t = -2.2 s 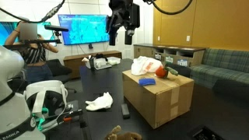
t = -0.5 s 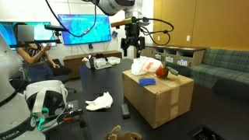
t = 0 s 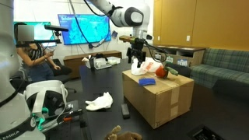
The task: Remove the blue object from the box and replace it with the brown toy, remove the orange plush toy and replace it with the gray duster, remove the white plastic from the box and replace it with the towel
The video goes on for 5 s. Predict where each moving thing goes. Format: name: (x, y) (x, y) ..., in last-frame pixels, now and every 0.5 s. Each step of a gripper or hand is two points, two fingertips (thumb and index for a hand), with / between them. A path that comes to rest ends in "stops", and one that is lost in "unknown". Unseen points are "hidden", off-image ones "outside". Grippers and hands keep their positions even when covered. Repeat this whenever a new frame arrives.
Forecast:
human hand on the left: (50, 52)/(54, 52) (49, 53)/(52, 53) (47, 54)/(51, 55) (46, 55)/(50, 56) (47, 55)/(50, 56) (47, 56)/(51, 56) (48, 56)/(51, 56) (47, 56)/(51, 56) (47, 55)/(50, 56) (42, 53)/(45, 54) (34, 50)/(38, 50)
gripper: (139, 68)/(130, 64) (142, 73)/(136, 68) (142, 76)/(136, 71) (146, 80)/(140, 76) (151, 81)/(144, 77) (154, 84)/(147, 79) (152, 84)/(144, 79) (149, 84)/(142, 79) (150, 86)/(143, 81) (151, 85)/(146, 82) (153, 85)/(148, 83)

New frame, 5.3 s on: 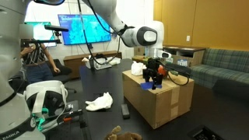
blue rectangular object: (151, 86) (149, 105) (142, 129) hidden hidden hidden hidden hidden hidden hidden hidden
human hand on the right: (58, 70)/(60, 72) (54, 71)/(55, 74) (53, 71)/(54, 74) (53, 71)/(54, 74) (53, 71)/(54, 74) (51, 71)/(53, 74) (52, 71)/(53, 73) (53, 70)/(54, 72) stops
gripper: (154, 91)/(148, 87) (152, 111)/(146, 105) (145, 136)/(139, 128) outside outside outside outside/(133, 138) (138, 134)/(127, 122) (133, 133)/(124, 121) (127, 134)/(119, 122) (121, 134)/(115, 122)

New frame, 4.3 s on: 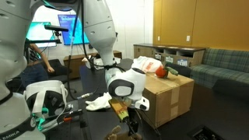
brown plush moose: (123, 136) (123, 136) (123, 136) (123, 136) (124, 136) (127, 136) (130, 135) (135, 128) (147, 110) (153, 86) (149, 78)
human hand on the left: outside outside outside outside outside outside outside (26, 47)/(30, 47) (37, 46)/(42, 46) (45, 48)/(49, 48) (48, 51)/(52, 52)
gripper: (130, 135)/(121, 123) (123, 133)/(116, 121) (119, 137)/(113, 125) (120, 138)/(114, 127) outside/(116, 130) outside/(119, 136) (124, 138)/(123, 137) (130, 132)/(130, 132) (141, 114)/(141, 114) (148, 90)/(148, 90) (142, 78)/(142, 78)

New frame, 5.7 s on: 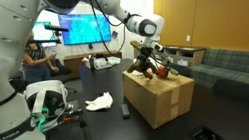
brown plush moose: (143, 69) (147, 71) (151, 72) (153, 73) (154, 76) (154, 78) stops
human hand on the left: (52, 56)/(56, 57) (51, 57)/(54, 57) (49, 57)/(53, 58) (48, 57)/(51, 59) (46, 55)/(49, 56) (45, 51)/(48, 51) (48, 47)/(51, 48) (53, 50)/(56, 50) (56, 51)/(60, 49) (59, 53)/(63, 51) (60, 55)/(64, 54)
gripper: (139, 71)/(139, 71) (143, 74)/(143, 74) (148, 75)/(148, 75) (149, 76)/(149, 76) (151, 79)/(151, 79) (151, 79)/(152, 76) (153, 71)/(152, 67) (157, 66)/(151, 63) (168, 66)/(156, 65) (173, 65)/(159, 65) (170, 64)/(158, 64)

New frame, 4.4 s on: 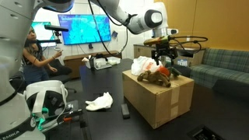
orange plush toy with green leaves: (168, 72) (168, 72) (168, 72) (168, 72) (168, 72) (168, 72) (168, 72) (168, 72) (168, 72) (168, 69) (170, 63)
human hand on the left: (59, 52)/(63, 51) (60, 55)/(64, 53) (59, 56)/(63, 55) (58, 57)/(61, 56) (58, 58)/(61, 57) (58, 58)/(61, 58) (58, 58)/(61, 56) (58, 59)/(61, 57) (57, 60)/(60, 60) (55, 57)/(58, 56) (50, 48)/(53, 48)
gripper: (173, 65)/(159, 66) (171, 64)/(158, 64) (166, 67)/(155, 65) (163, 67)/(153, 65) (160, 69)/(150, 66) (158, 70)/(149, 67) (161, 68)/(151, 65) (165, 67)/(156, 66) (167, 73)/(158, 71) (167, 75)/(162, 74) (169, 72)/(167, 71)

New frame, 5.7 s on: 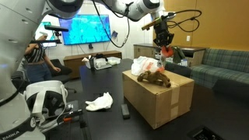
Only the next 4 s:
orange plush toy with green leaves: (172, 53) (160, 57) (143, 73) (128, 103) (122, 113) (119, 119) (122, 124) (124, 126) (125, 127)
human hand on the left: (42, 37)/(46, 36) (22, 39)/(26, 39) (15, 40)/(19, 40) (20, 47)/(24, 48) outside outside outside outside (30, 56)/(34, 57)
human hand on the right: (59, 69)/(61, 71) (57, 69)/(59, 72) (55, 70)/(56, 73) (51, 71)/(52, 74) (50, 71)/(51, 74) (51, 71)/(52, 74) (51, 71)/(52, 73) (51, 70)/(52, 73) (52, 69)/(53, 72)
gripper: (168, 52)/(166, 52) (156, 53)/(154, 53) (138, 69)/(136, 69) (122, 100)/(120, 99) (119, 118)/(117, 117) (115, 117)/(114, 116) (117, 124)/(114, 118) (121, 133)/(116, 121) (128, 122)/(120, 113)

